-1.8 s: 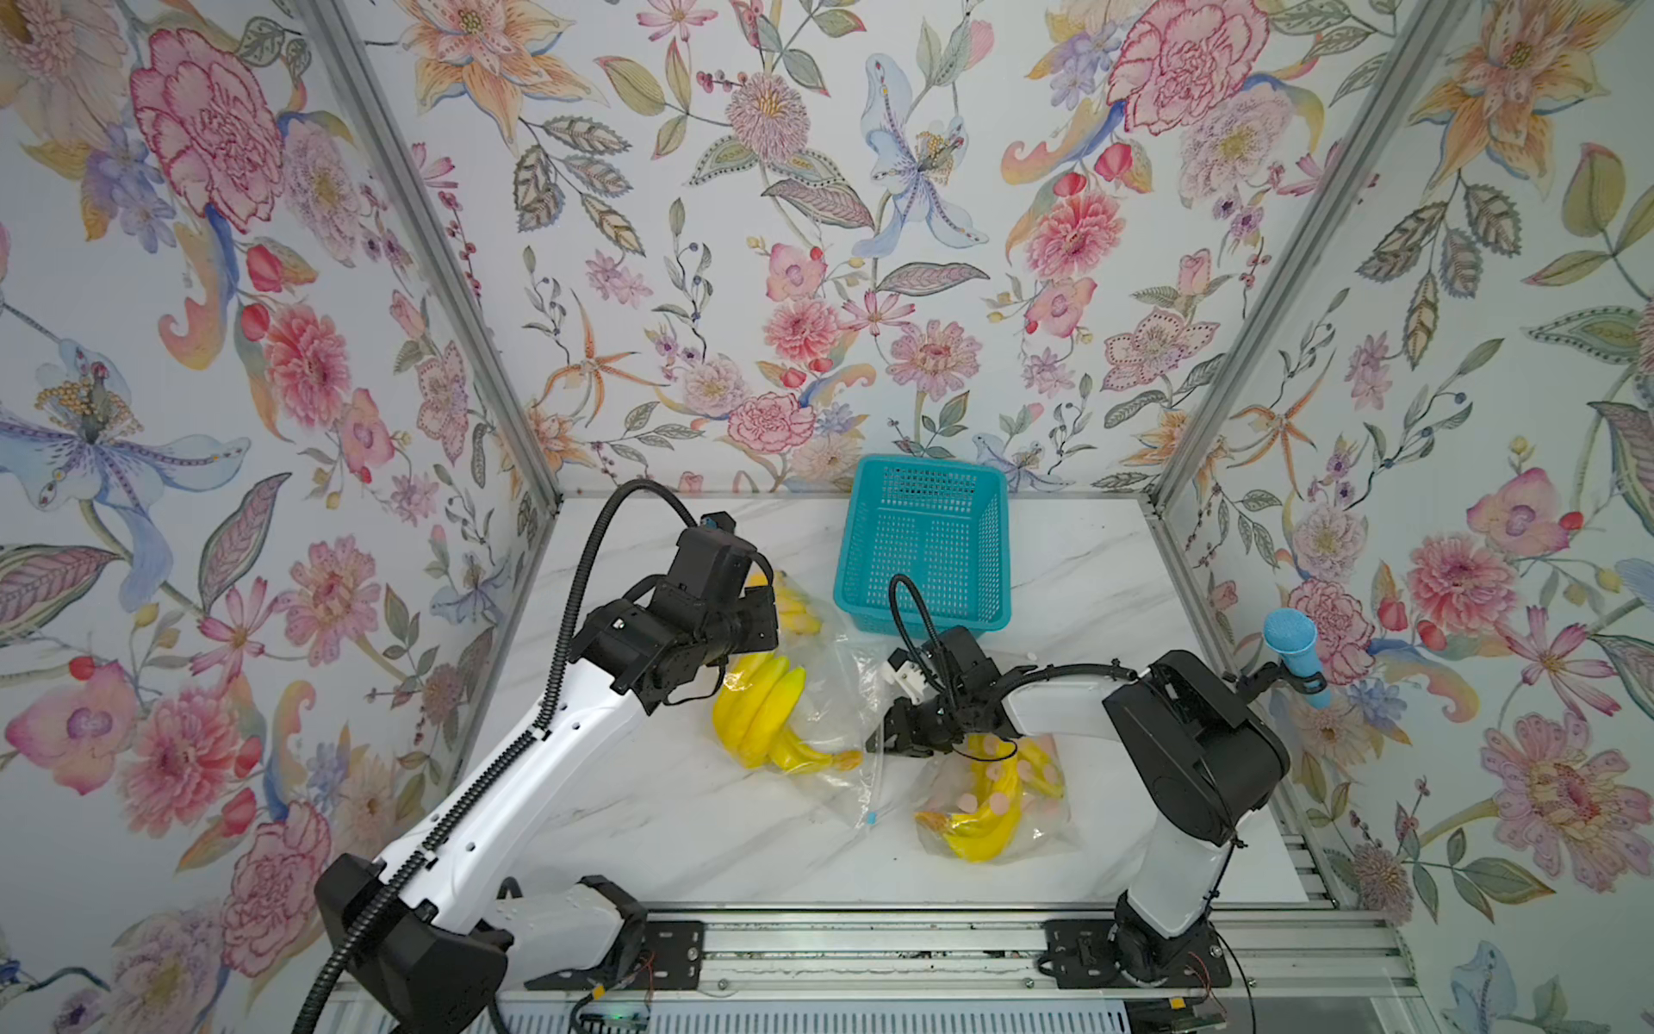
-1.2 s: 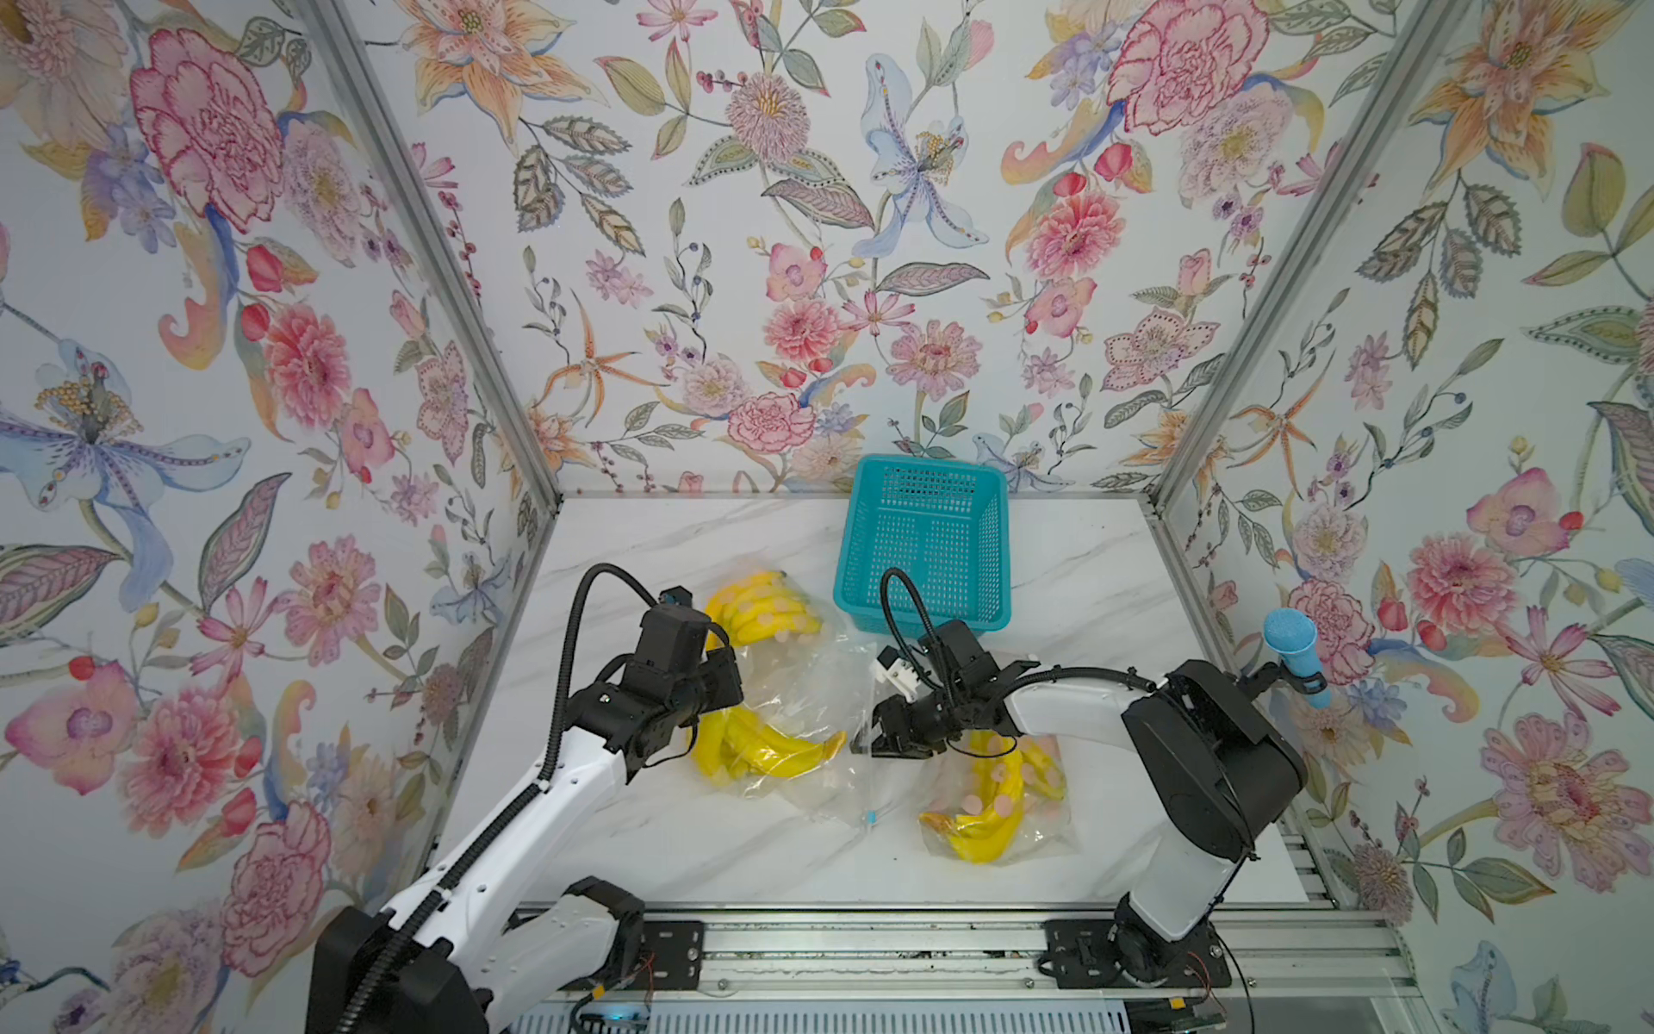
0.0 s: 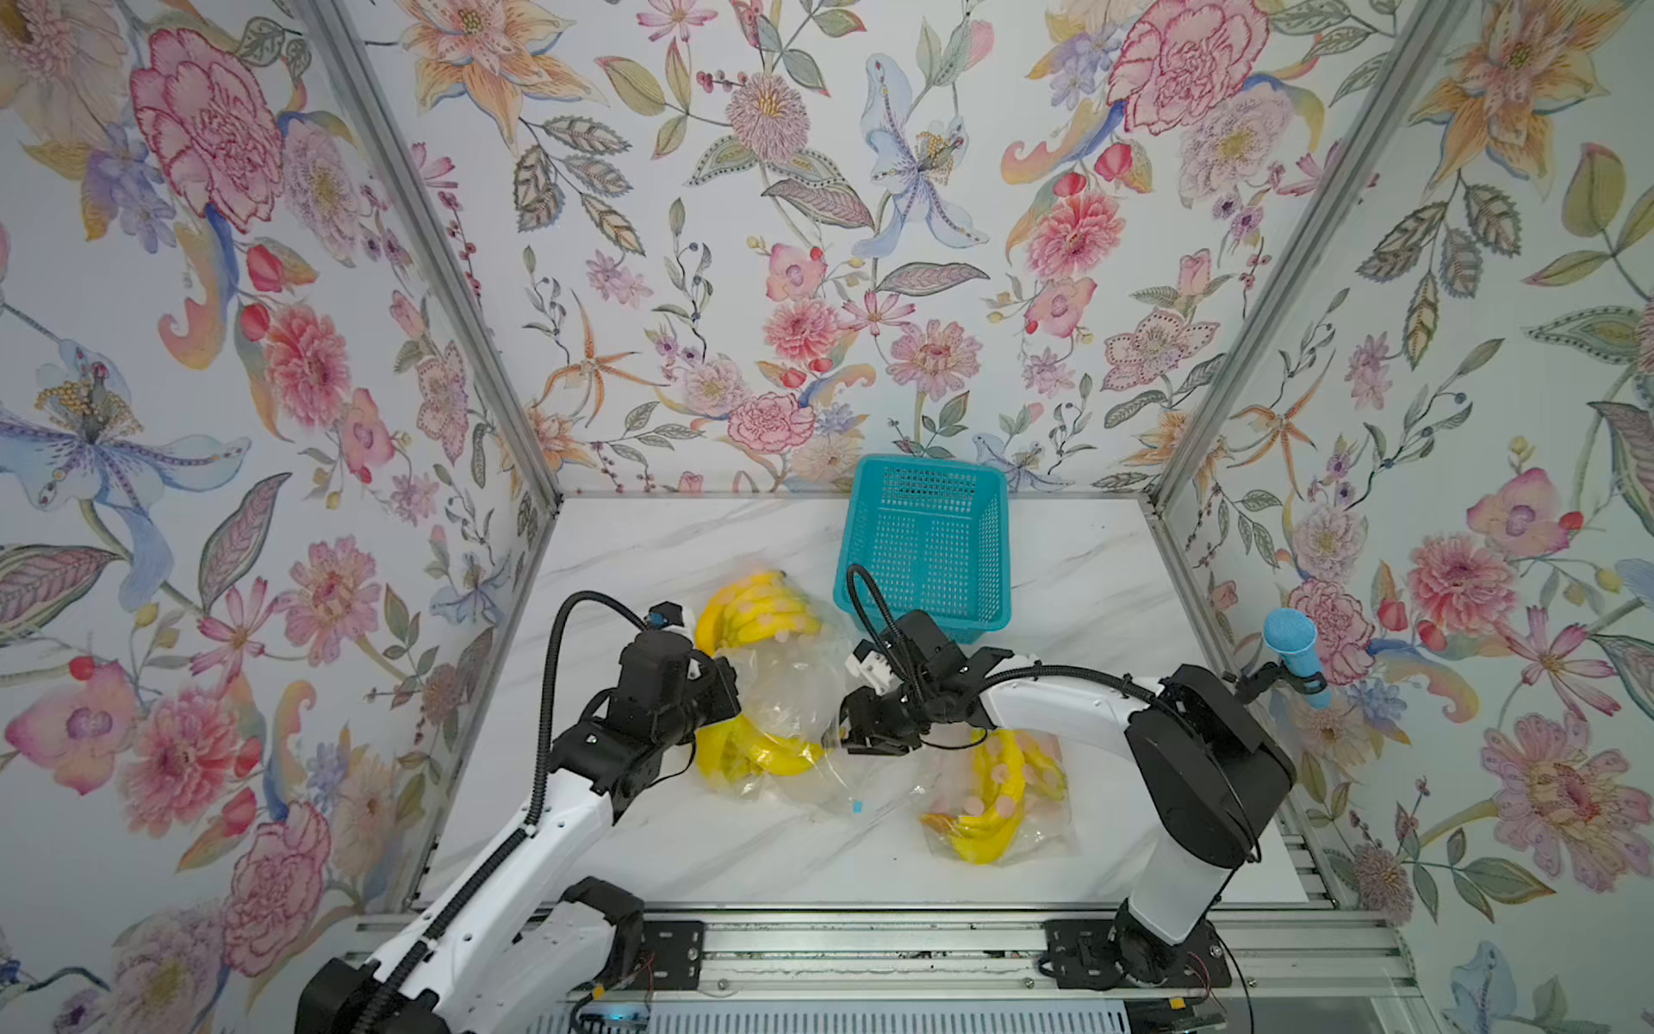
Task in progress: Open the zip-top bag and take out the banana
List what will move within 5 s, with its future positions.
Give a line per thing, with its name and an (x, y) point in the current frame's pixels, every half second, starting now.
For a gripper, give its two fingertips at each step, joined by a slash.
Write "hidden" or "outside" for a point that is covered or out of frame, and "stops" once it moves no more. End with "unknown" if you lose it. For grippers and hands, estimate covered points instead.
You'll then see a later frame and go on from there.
yellow banana bunch: (773, 744) (780, 747) (856, 723) (923, 653) (935, 577) (910, 582) stops
robot's right gripper: (823, 743)/(847, 750) (831, 741)/(835, 742) (889, 722)/(895, 723) (1006, 656)/(1012, 657) (979, 569)/(984, 570) (940, 569)/(970, 577) (915, 692)/(928, 693) (894, 734)/(901, 735) (862, 738)/(868, 740) (902, 709)/(903, 709) (858, 722)/(858, 722)

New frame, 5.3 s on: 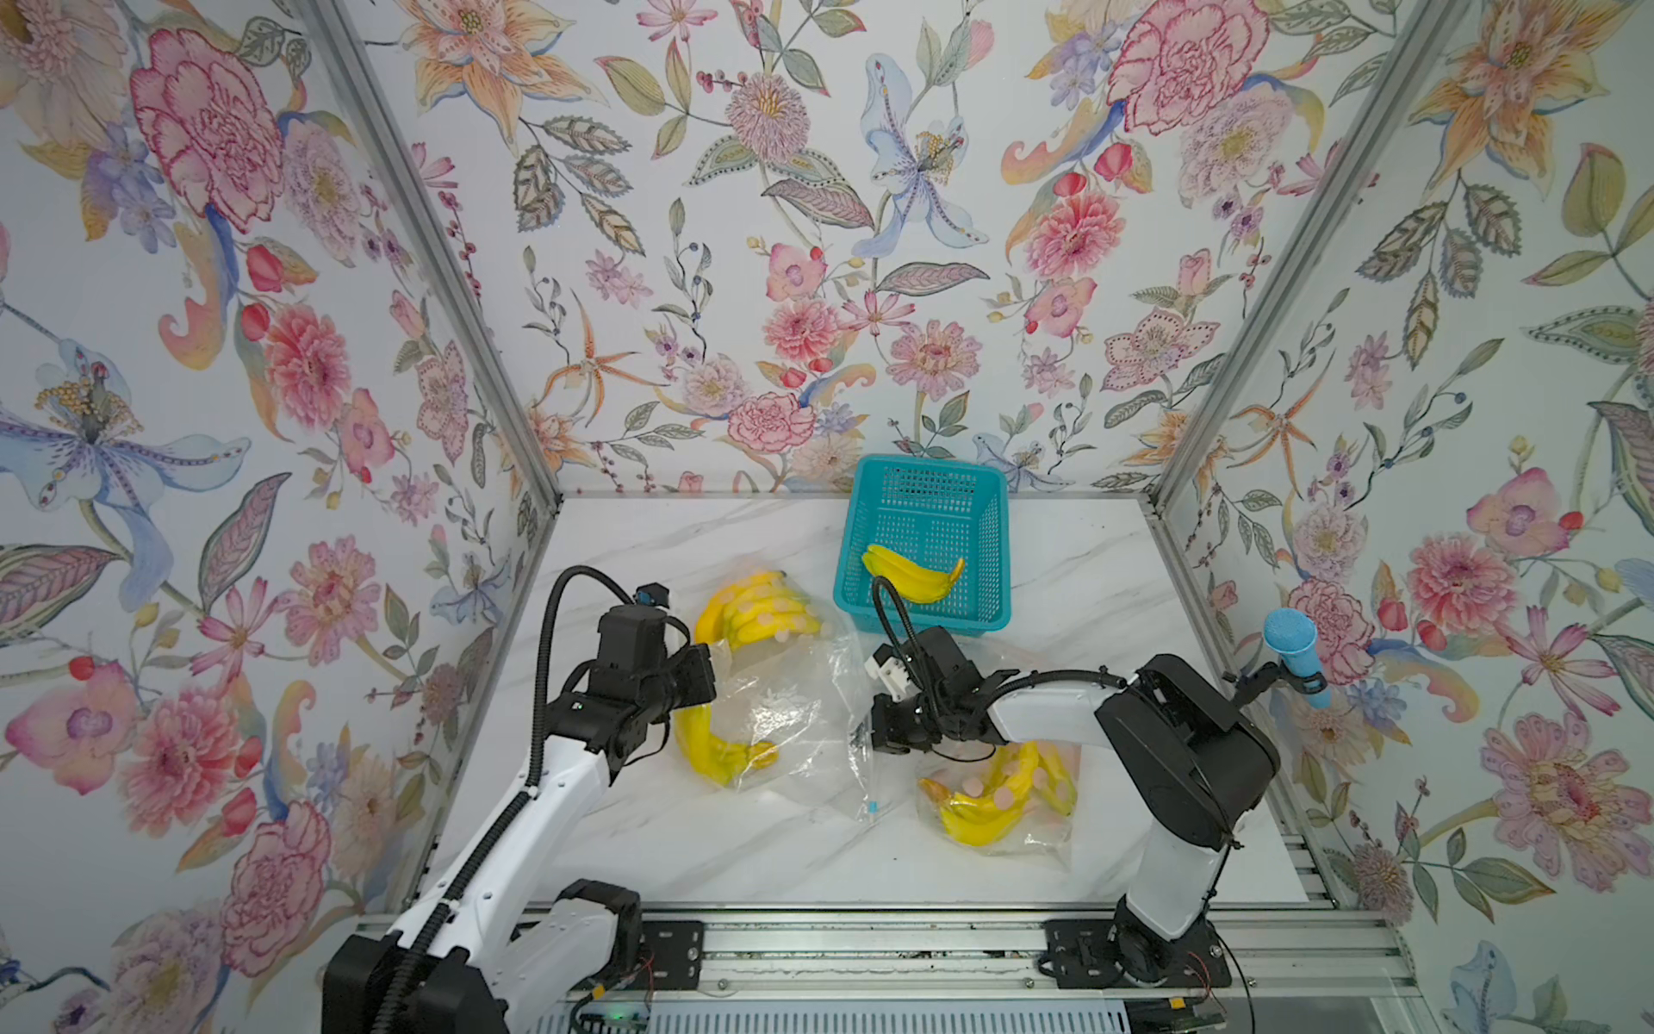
yellow banana bunch: (718, 744) (734, 724) (765, 709) (780, 735) (771, 748) (767, 750) (765, 752) (763, 756) (762, 759) (810, 737) (881, 695)
robot's left gripper: (705, 663)/(707, 663) (718, 637)/(720, 637) (775, 634)/(776, 634) (699, 677)/(701, 677) (676, 707)/(678, 706) (689, 726)/(691, 725) (700, 726)/(701, 725) (699, 733)/(701, 732) (702, 731)/(703, 730) (683, 706)/(684, 706) (665, 701)/(667, 700)
robot's right gripper: (850, 742)/(851, 742) (850, 744)/(850, 744) (849, 744)/(849, 744) (848, 743)/(849, 743) (847, 753)/(865, 756) (835, 736)/(856, 746) (817, 710)/(840, 725) (804, 750)/(830, 764) (804, 759)/(812, 763) (856, 715)/(860, 718) (933, 674)/(938, 676)

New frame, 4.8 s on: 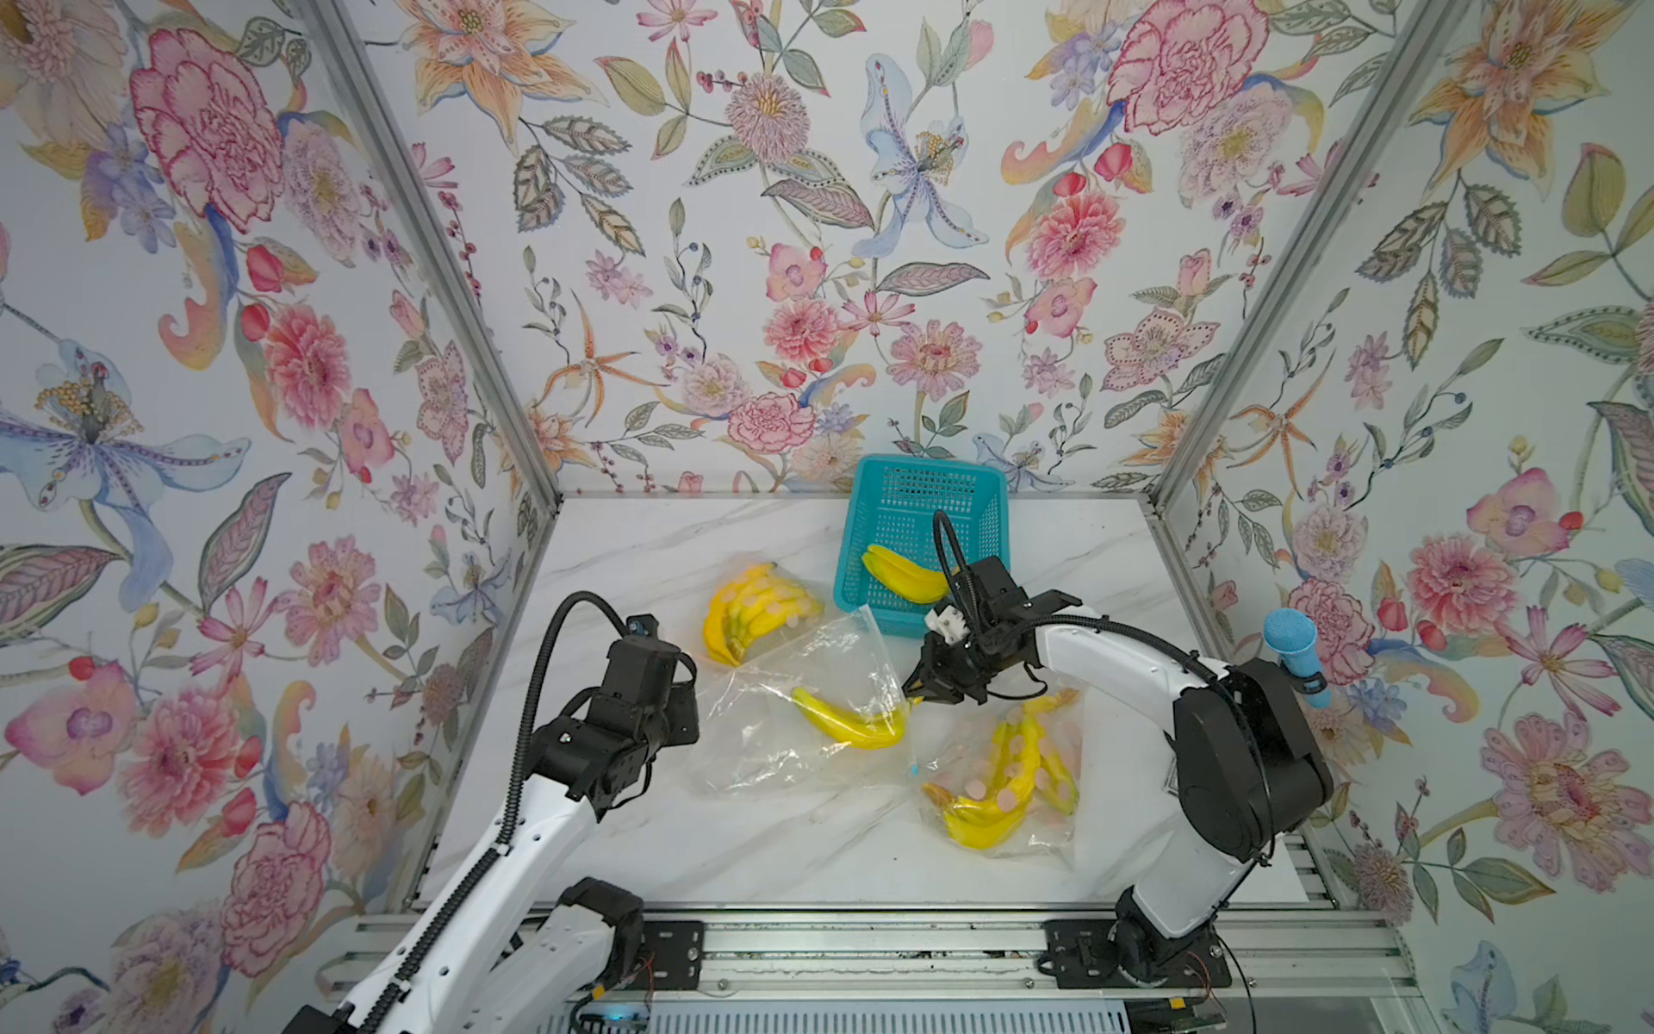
clear zip-top bag with blue slider: (801, 703) (801, 698) (801, 698) (804, 704) (806, 709) (806, 713) (804, 713) (734, 668) (660, 619) (626, 604) (618, 610)
yellow banana bunch: (850, 721) (928, 657) (935, 557) (919, 555) (905, 558) stops
robot's left gripper: (670, 700)/(672, 700) (663, 695)/(665, 695) (669, 690)/(670, 690) (674, 682)/(693, 679) (664, 666)/(706, 657) (693, 647)/(733, 643) (707, 665)/(746, 662) (700, 653)/(739, 654) (676, 647)/(715, 653) (646, 670)/(688, 675) (632, 684)/(676, 687)
robot's right gripper: (903, 693)/(907, 695) (978, 632)/(983, 635) (990, 539)/(995, 543) (930, 537)/(947, 549) (913, 533)/(945, 543) (873, 666)/(913, 667) (865, 673)/(900, 675) (829, 662)/(831, 662) (701, 606)/(702, 606) (657, 598)/(658, 598) (658, 605)/(673, 621)

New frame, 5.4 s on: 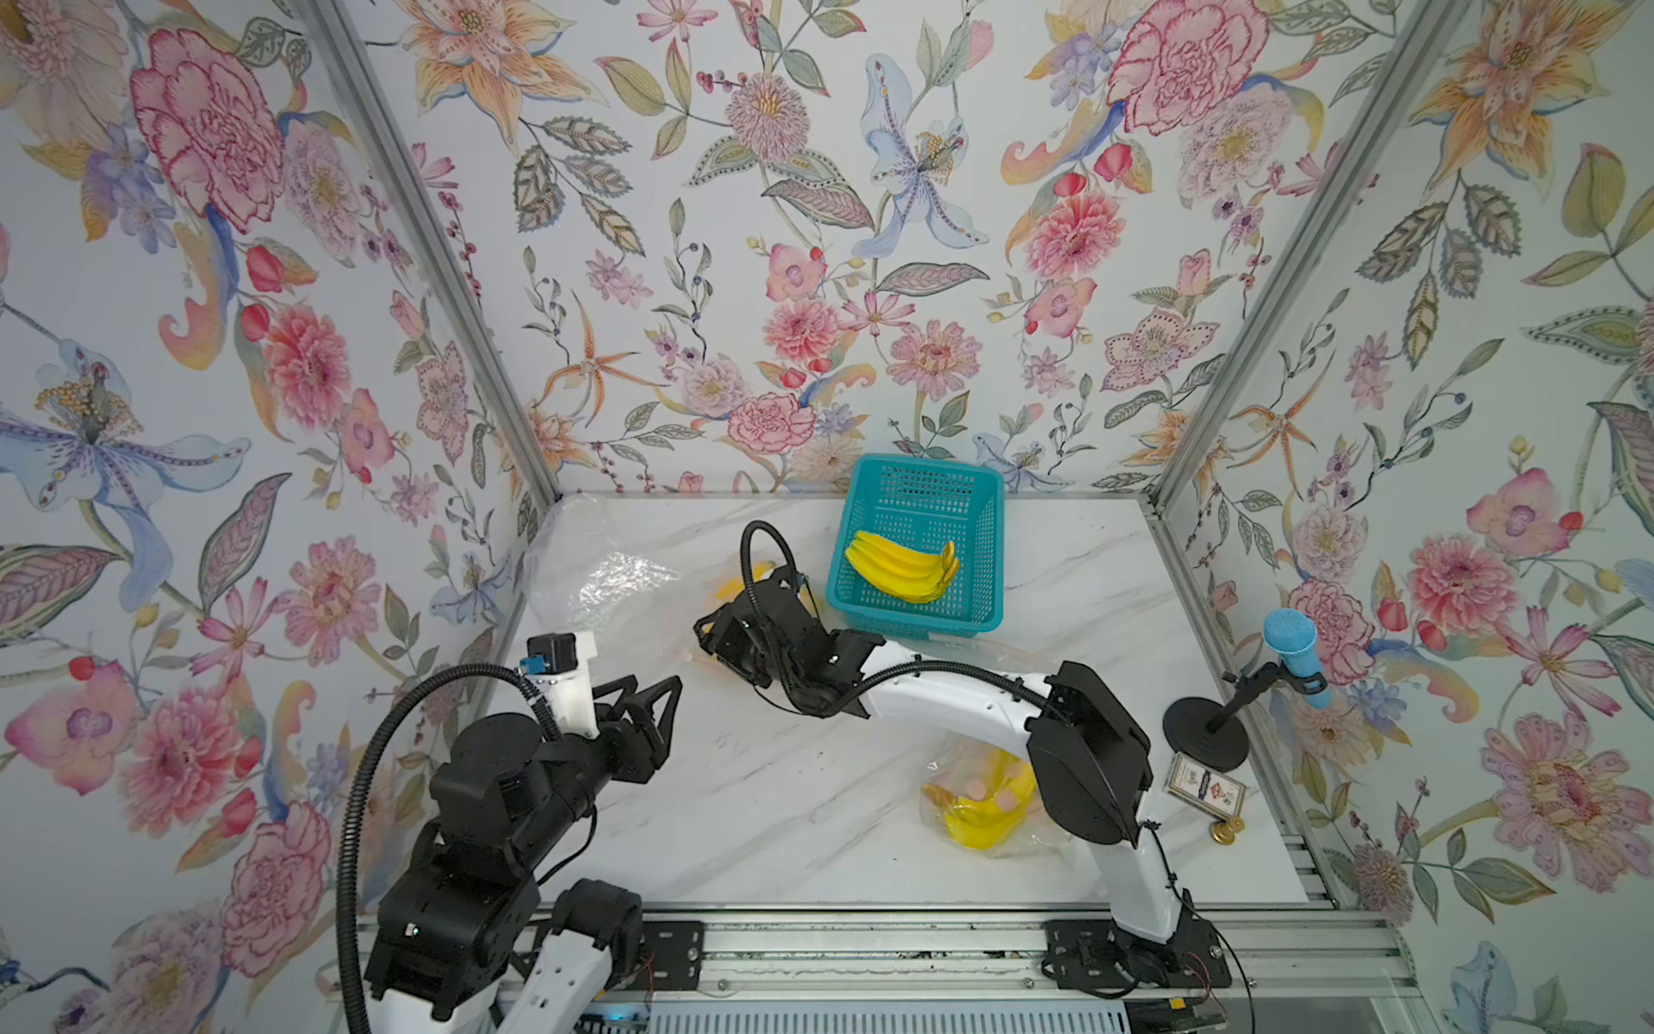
pink-dotted zip-top bag of bananas: (1000, 755) (1000, 755) (1000, 755) (1000, 755) (1000, 755) (1001, 755) (998, 761) (986, 776) (984, 778) (982, 778) (953, 754)
robot's left gripper: (637, 680)/(680, 681) (682, 682)/(719, 678) (770, 686)/(803, 687) (912, 689)/(942, 696) (944, 686)/(974, 687) (960, 679)/(980, 679) (953, 694)/(953, 694) (867, 725)/(881, 725) (859, 706)/(882, 701) (873, 703)/(888, 699) (888, 702)/(889, 702)
robot's right gripper: (696, 623)/(721, 642) (836, 659)/(905, 665) (1038, 690)/(1096, 734) (1034, 699)/(1086, 746) (1034, 697)/(1083, 743) (1035, 687)/(1083, 733) (1031, 680)/(1078, 726) (964, 694)/(1016, 730) (934, 657)/(985, 689) (935, 620)/(986, 646) (928, 642)/(983, 664)

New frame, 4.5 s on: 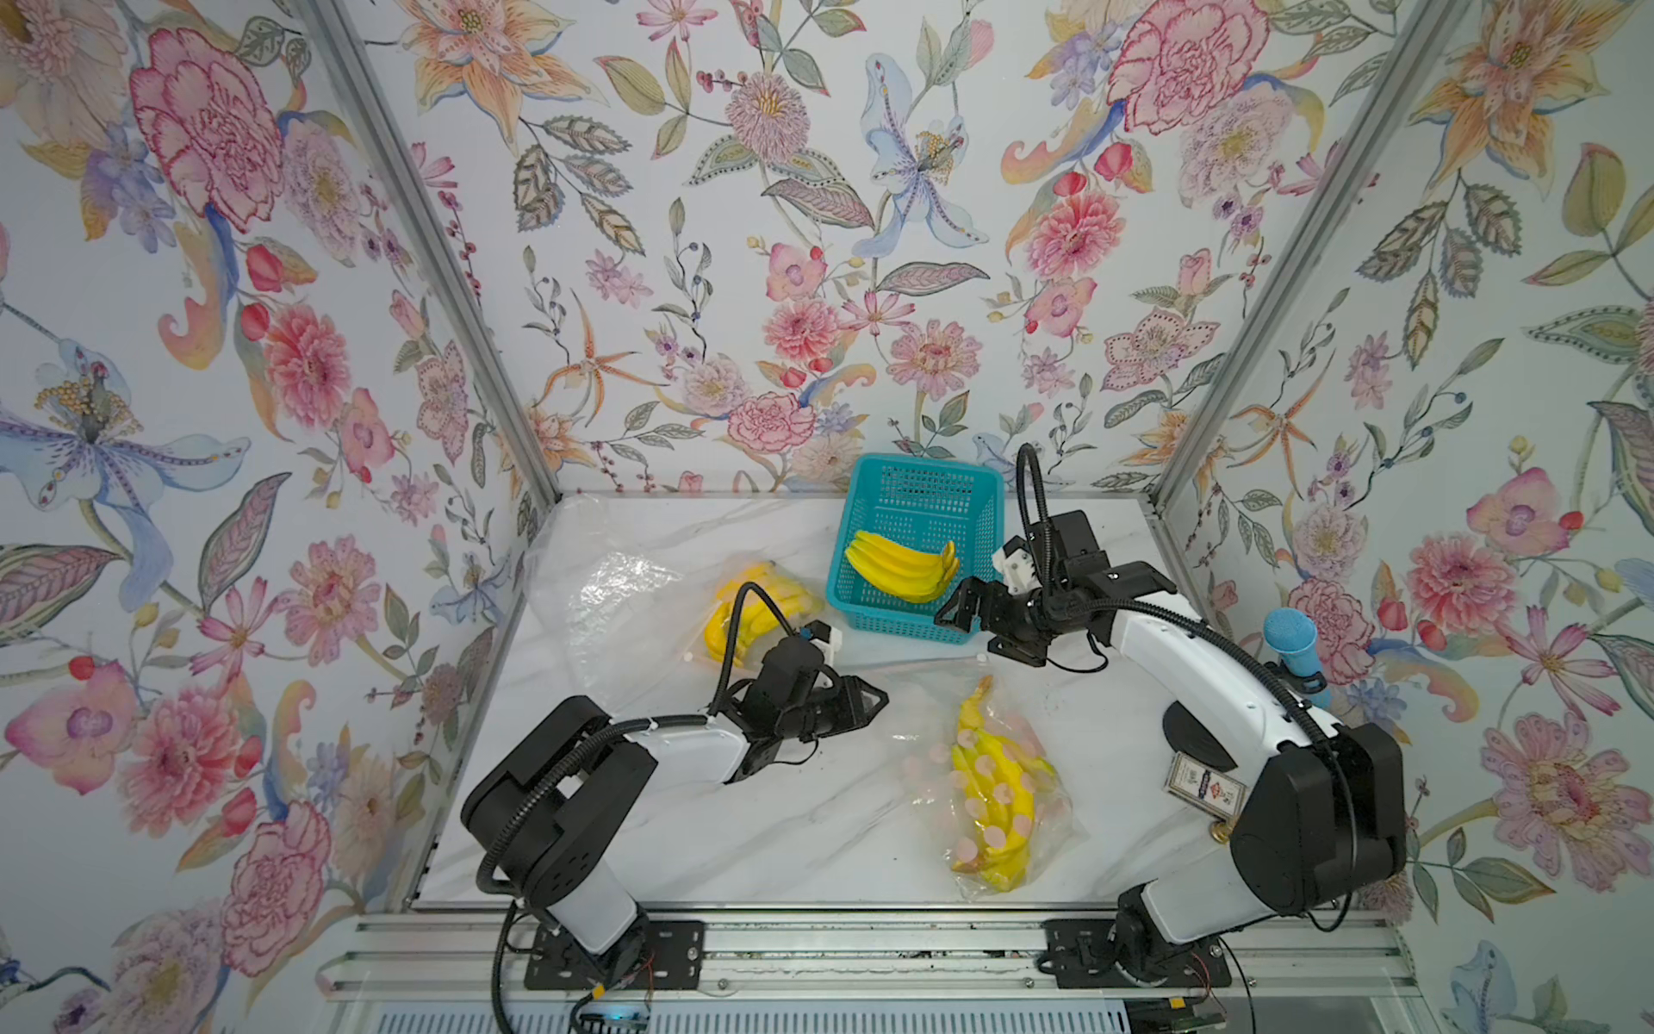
pink-dotted zip-top bag of bananas: (982, 778) (953, 754) (924, 731) (888, 723) (871, 728) (862, 732) (855, 732) stops
robot's left gripper: (873, 703)/(888, 699) (888, 702)/(889, 702) (906, 634)/(907, 634) (919, 637)/(921, 637) (851, 703)/(852, 704) (849, 681)/(850, 682) (845, 683)/(846, 684) (829, 665)/(830, 666) (791, 645)/(792, 646) (756, 578)/(801, 599) (869, 570)/(897, 606)
robot's right gripper: (935, 620)/(986, 646) (928, 642)/(983, 664) (930, 604)/(982, 623) (971, 588)/(1022, 609) (963, 631)/(1000, 642) (943, 645)/(968, 658) (926, 644)/(946, 654) (933, 639)/(935, 640) (955, 670)/(955, 669) (957, 658)/(958, 658) (939, 665)/(940, 664)

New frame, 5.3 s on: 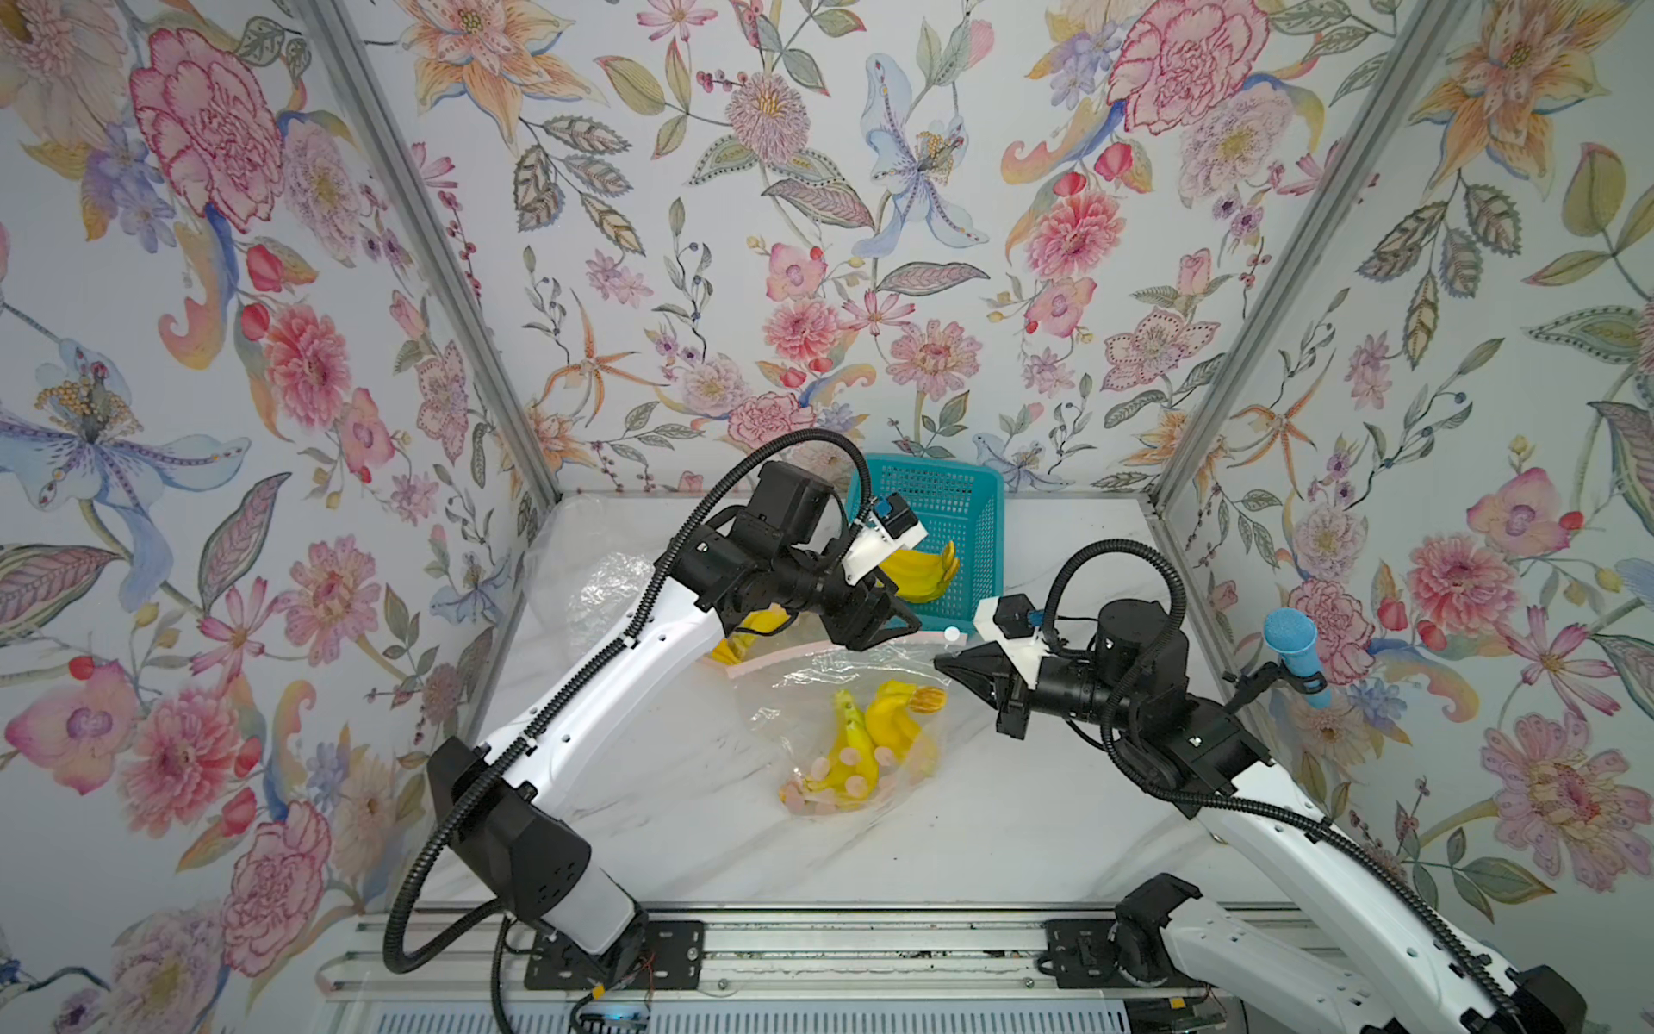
robot's left gripper: (896, 592)/(918, 627) (906, 624)/(920, 648) (905, 647)/(906, 648) (898, 621)/(899, 623) (897, 624)/(898, 625) (897, 624)/(898, 626) (896, 626)/(897, 627) (893, 625)/(894, 627) (892, 625)/(893, 627) (891, 624)/(892, 626) (886, 597)/(908, 637)
robot's right gripper: (936, 662)/(936, 661) (932, 660)/(932, 659) (925, 677)/(939, 640) (950, 652)/(962, 619) (937, 642)/(941, 625) (941, 632)/(949, 606) (937, 627)/(940, 609) (941, 626)/(942, 613) (932, 638)/(933, 623) (933, 633)/(933, 632) (934, 641)/(934, 640)

